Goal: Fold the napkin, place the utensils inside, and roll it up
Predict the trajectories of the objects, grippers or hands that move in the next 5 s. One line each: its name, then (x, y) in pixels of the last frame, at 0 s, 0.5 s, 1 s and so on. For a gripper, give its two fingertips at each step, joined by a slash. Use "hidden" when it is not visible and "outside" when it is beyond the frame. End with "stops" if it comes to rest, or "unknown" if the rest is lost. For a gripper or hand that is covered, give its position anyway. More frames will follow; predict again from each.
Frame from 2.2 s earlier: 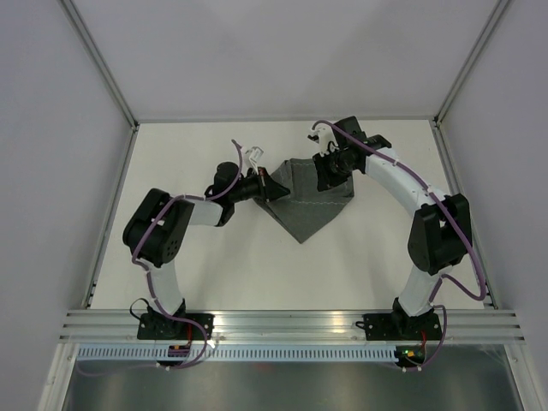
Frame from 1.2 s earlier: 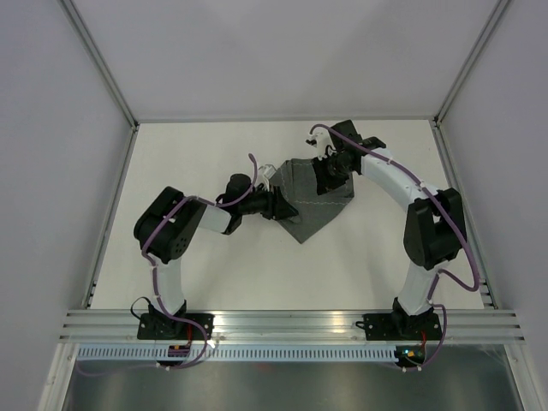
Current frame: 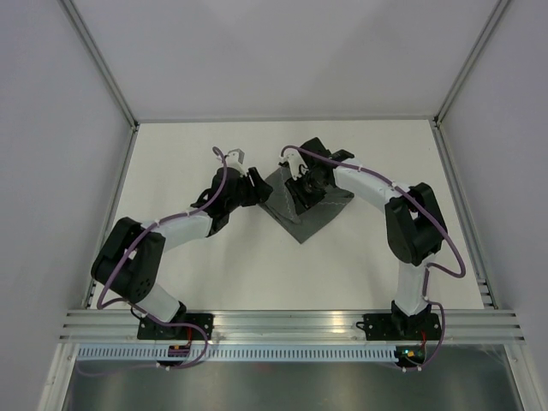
robot's left gripper: (258, 190)/(271, 188) (251, 195)/(265, 191) (252, 199)/(266, 194) (253, 197)/(266, 193) (253, 199)/(266, 194) (253, 195)/(266, 190) (253, 195)/(266, 190) (252, 196)/(265, 191) (252, 196)/(265, 191) (251, 195)/(265, 190) (238, 180)/(251, 173)
robot's right gripper: (298, 212)/(304, 207) (296, 219)/(303, 214) (294, 221)/(300, 217) (292, 222)/(299, 217) (296, 222)/(296, 222) (300, 224)/(300, 224) (303, 231)/(303, 231) (305, 231)/(305, 231) (308, 234)/(308, 234) (306, 232)/(311, 229) (301, 206)/(306, 201)

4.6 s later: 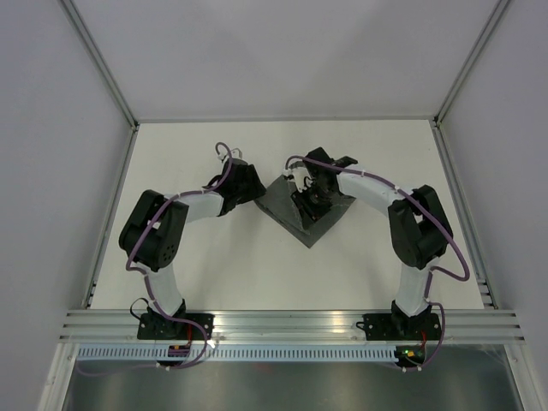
dark grey cloth napkin: (311, 198) (311, 198) (311, 198) (311, 198) (311, 198) (311, 198) (312, 197) (309, 197) (307, 197) (302, 201) (301, 209)
robot's left gripper: (251, 194)/(264, 189) (227, 170)/(241, 162) (217, 162)/(232, 153) (217, 162)/(232, 153) (217, 162)/(232, 154) (217, 163)/(233, 154) (217, 163)/(233, 154) (218, 165)/(233, 157) (219, 174)/(234, 165) (227, 197)/(241, 191) (242, 208)/(257, 207)
robot's right gripper: (304, 227)/(310, 223) (293, 212)/(298, 205) (279, 221)/(286, 211) (279, 223)/(286, 211) (283, 227)/(290, 215) (283, 226)/(289, 216) (287, 221)/(291, 215) (288, 218)/(290, 216) (287, 218)/(289, 216) (281, 228)/(282, 226) (283, 233)/(284, 232)

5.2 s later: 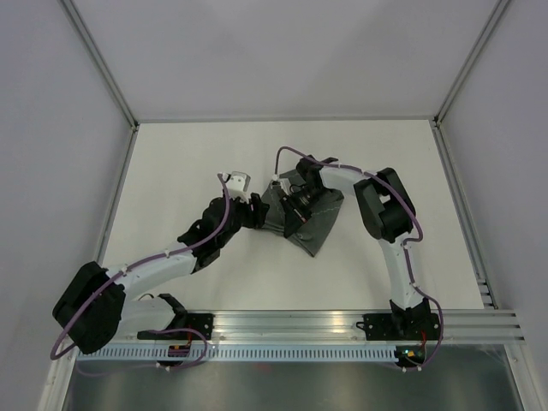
dark grey cloth napkin: (303, 212) (310, 219) (310, 219) (310, 219) (310, 219) (310, 219) (307, 215) (304, 211) (303, 215) (296, 214) (290, 214)
robot's left gripper: (253, 200)/(268, 204) (264, 196)/(278, 211) (281, 211)/(287, 230) (286, 229)/(288, 248) (286, 229)/(286, 248) (289, 234)/(288, 240) (290, 237)/(290, 240) (292, 242)/(292, 243) (296, 248)/(296, 249) stops
robot's right gripper: (286, 236)/(287, 235) (291, 242)/(292, 242) (292, 242)/(292, 242) (292, 242)/(292, 242) (292, 242)/(292, 242) (292, 241)/(293, 241) (294, 241)/(295, 241) (305, 215)/(312, 213) (351, 169)/(359, 168) (355, 194)/(362, 184) (319, 248)/(319, 234)

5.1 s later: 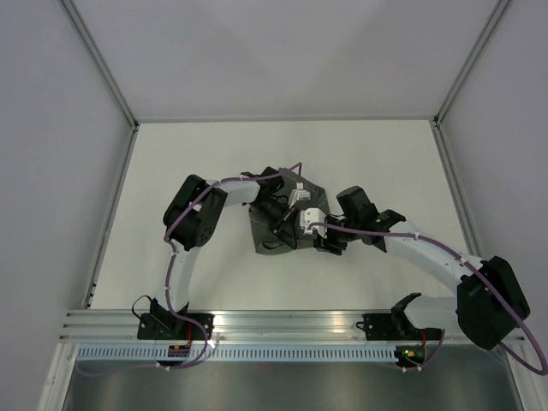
dark grey cloth napkin: (289, 214) (288, 215) (287, 217) (285, 218) (281, 218) (281, 218) (281, 220) (281, 225) (283, 228) (285, 232) (291, 239)
robot's left gripper: (296, 248)/(296, 248) (297, 249)/(297, 249) (297, 250)/(297, 250) (296, 250)/(296, 250) (295, 249)/(295, 249) (294, 248)/(295, 248) (295, 246)/(296, 247) (284, 214)/(286, 216) (250, 163)/(255, 164) (216, 152)/(224, 153) (261, 186)/(283, 208)
robot's right gripper: (317, 249)/(317, 234) (312, 258)/(310, 247) (305, 257)/(303, 247) (301, 249)/(299, 241) (298, 247)/(296, 242) (298, 246)/(297, 244) (300, 249)/(300, 246) (302, 254)/(301, 252) (302, 259)/(301, 257) (301, 259)/(301, 258) (303, 270)/(302, 269)

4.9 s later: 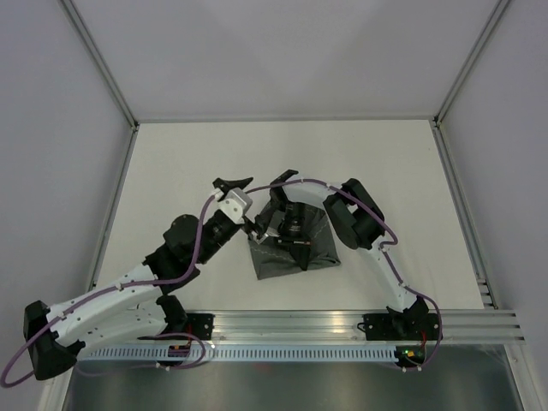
dark grey cloth napkin: (291, 239) (293, 241) (296, 242) (297, 242) (298, 242) (298, 243) (300, 244) (303, 244) stops
robot's left gripper: (255, 178)/(279, 200) (292, 241)/(301, 265) (295, 254)/(300, 278) (302, 255)/(306, 276) (300, 256)/(304, 277) (298, 255)/(303, 276) (299, 256)/(304, 276) (296, 251)/(301, 269) (291, 258)/(295, 281) (297, 261)/(300, 282) (305, 266)/(307, 276)
robot's right gripper: (303, 269)/(302, 268) (303, 271)/(303, 270) (304, 273)/(304, 272) (305, 272)/(305, 272) (305, 272)/(305, 272) (305, 273)/(305, 272) (307, 274)/(307, 273) (308, 274)/(309, 273) stops

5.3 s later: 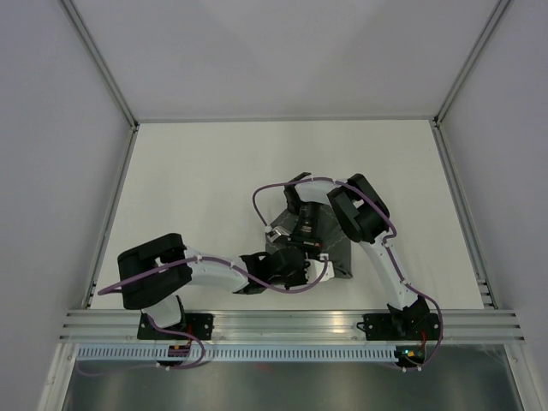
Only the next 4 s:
robot's right gripper: (313, 273)/(313, 273) (315, 272)/(315, 271) (303, 240)/(305, 236) (335, 199)/(338, 196) (325, 248)/(326, 240) (318, 277)/(316, 268) (317, 277)/(315, 265) (314, 272)/(312, 259) (313, 267)/(312, 263)

